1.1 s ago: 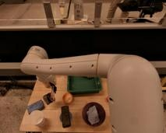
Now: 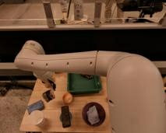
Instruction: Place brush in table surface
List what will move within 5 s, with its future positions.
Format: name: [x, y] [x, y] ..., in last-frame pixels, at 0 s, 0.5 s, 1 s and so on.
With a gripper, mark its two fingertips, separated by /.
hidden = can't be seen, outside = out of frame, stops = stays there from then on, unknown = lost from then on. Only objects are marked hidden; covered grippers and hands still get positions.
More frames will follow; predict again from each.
small dark brush: [49, 96] [50, 96] [52, 96] [52, 97] [51, 100] [51, 101] [51, 100] [51, 99] stops
robot's right gripper: [52, 80]/[51, 80] [54, 80]/[52, 80] [57, 80]/[56, 80] [57, 82]/[56, 82] [57, 84]/[56, 84] [61, 83]/[52, 85] [65, 82]/[49, 86] [62, 82]/[45, 86] stops

